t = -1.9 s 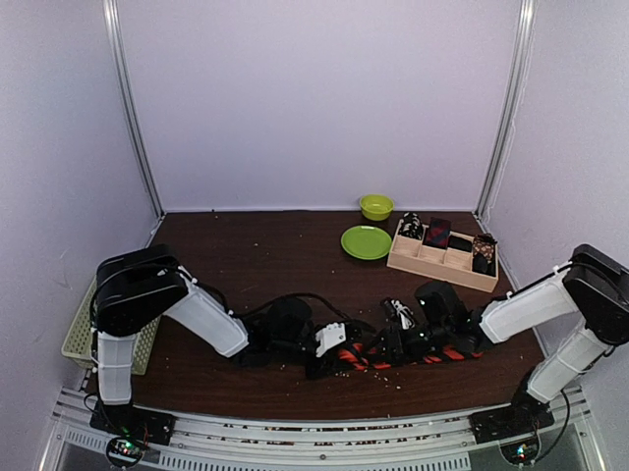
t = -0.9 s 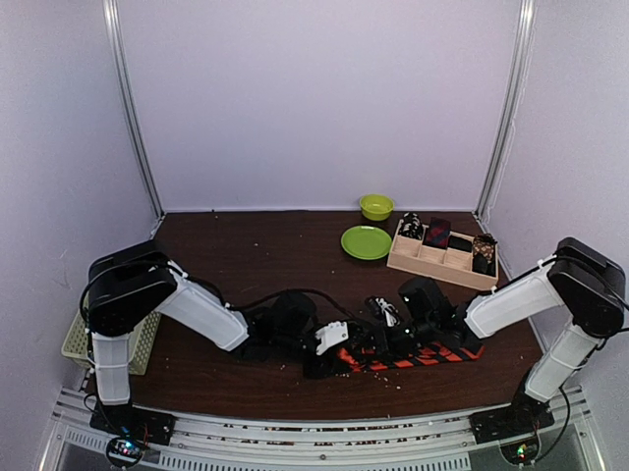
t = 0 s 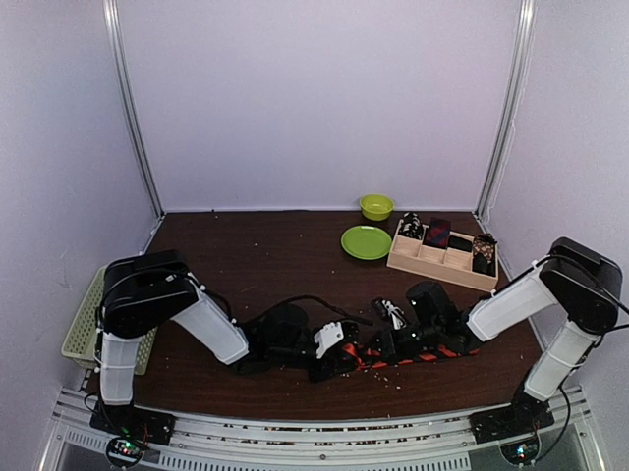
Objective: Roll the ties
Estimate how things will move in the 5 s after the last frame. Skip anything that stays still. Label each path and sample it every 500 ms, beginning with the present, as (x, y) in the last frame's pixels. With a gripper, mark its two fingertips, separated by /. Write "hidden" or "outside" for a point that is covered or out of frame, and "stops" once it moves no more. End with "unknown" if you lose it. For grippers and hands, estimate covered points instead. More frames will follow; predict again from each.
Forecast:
robot's left gripper: (352, 352)/(356, 367) (347, 355)/(349, 368) (346, 355)/(349, 369) (339, 345)/(347, 376) (353, 342)/(363, 371) (371, 348)/(376, 361) (364, 352)/(367, 365) (362, 355)/(365, 368) (362, 355)/(364, 368) (362, 355)/(364, 368) (361, 350)/(365, 369)
robot's right gripper: (359, 355)/(363, 356) (356, 345)/(367, 348) (352, 354)/(353, 354) (369, 354)/(370, 355) (375, 355)/(375, 355) (371, 354)/(371, 354) (376, 348)/(385, 351) (363, 351)/(372, 356) (363, 344)/(371, 350) (359, 347)/(362, 350) (368, 351)/(368, 352)

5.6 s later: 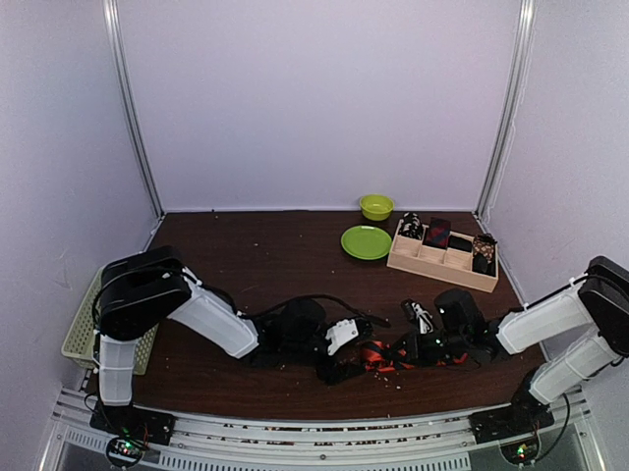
red and navy striped tie: (405, 356) (402, 354) (398, 351) (396, 357) (394, 358) (394, 358) (393, 358) stops
robot's left gripper: (356, 344)/(364, 372) (364, 342)/(372, 371) (377, 347)/(382, 361) (367, 354)/(370, 369) (366, 355)/(368, 370) (365, 355)/(367, 369) (364, 355)/(367, 369) (364, 355)/(367, 369) (363, 354)/(365, 369) (359, 350)/(363, 371) (354, 347)/(360, 374)
robot's right gripper: (385, 356)/(385, 356) (383, 358)/(383, 358) (373, 355)/(374, 355) (378, 356)/(387, 359) (361, 353)/(369, 359) (360, 350)/(365, 356) (359, 351)/(362, 356) (361, 349)/(363, 354) (353, 349)/(357, 355) (356, 352)/(357, 353) (373, 357)/(374, 358)

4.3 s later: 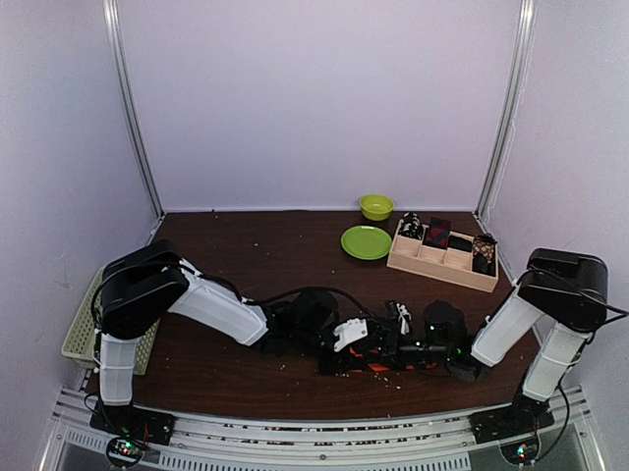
robot's left gripper: (362, 353)/(364, 368) (355, 349)/(359, 375) (358, 344)/(365, 370) (361, 352)/(364, 366) (357, 354)/(359, 368) (353, 349)/(356, 371) (360, 342)/(364, 370) (373, 351)/(374, 369) (371, 356)/(371, 370) (370, 356)/(371, 372) (374, 347)/(378, 370)
robot's right gripper: (354, 350)/(355, 351) (366, 355)/(367, 356) (372, 355)/(372, 356) (373, 351)/(382, 355) (362, 355)/(372, 360) (367, 359)/(367, 360) (381, 363)/(381, 363) (382, 364)/(382, 364) (375, 338)/(388, 342) (375, 350)/(376, 350) (379, 348)/(381, 349)

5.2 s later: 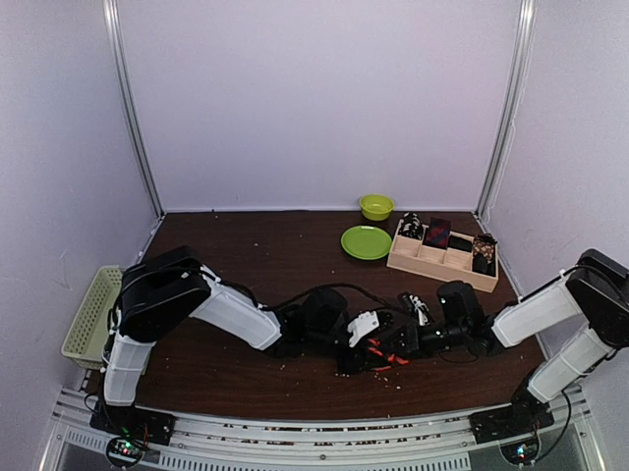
robot's left gripper: (381, 348)/(385, 365) (380, 350)/(384, 363) (377, 351)/(380, 364) (377, 351)/(380, 364) (377, 351)/(380, 364) (374, 349)/(378, 368) (358, 347)/(365, 376) (373, 350)/(377, 365) stops
robot's right gripper: (381, 349)/(382, 349) (390, 346)/(397, 350) (399, 341)/(414, 348) (386, 349)/(397, 357) (375, 347)/(387, 352) (382, 350)/(383, 350) (385, 352)/(387, 352) (385, 352)/(387, 352) (380, 347)/(390, 353) (378, 343)/(389, 351) (384, 348)/(385, 349)

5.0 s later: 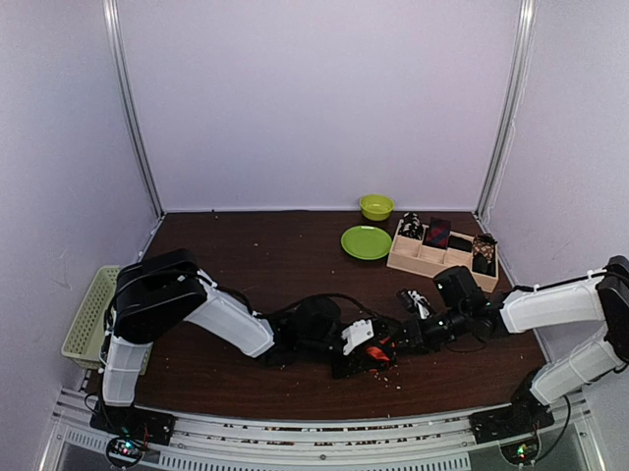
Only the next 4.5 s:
red and navy striped tie: (377, 353) (380, 349) (396, 310) (425, 235) (452, 251) (459, 257) stops
robot's left gripper: (376, 353)/(378, 366) (367, 345)/(374, 376) (350, 326)/(364, 364) (344, 325)/(360, 362) (339, 322)/(356, 360) (338, 321)/(355, 359) (335, 322)/(352, 360) (333, 321)/(351, 359) (326, 309)/(348, 345) (286, 249)/(322, 272)
robot's right gripper: (384, 348)/(385, 349) (386, 347)/(388, 348) (400, 303)/(402, 303) (437, 230)/(439, 228) (467, 237)/(469, 236) (462, 245)/(463, 243) (458, 255)/(458, 253) (455, 263)/(462, 246) (461, 229)/(484, 201) (463, 177)/(499, 174)

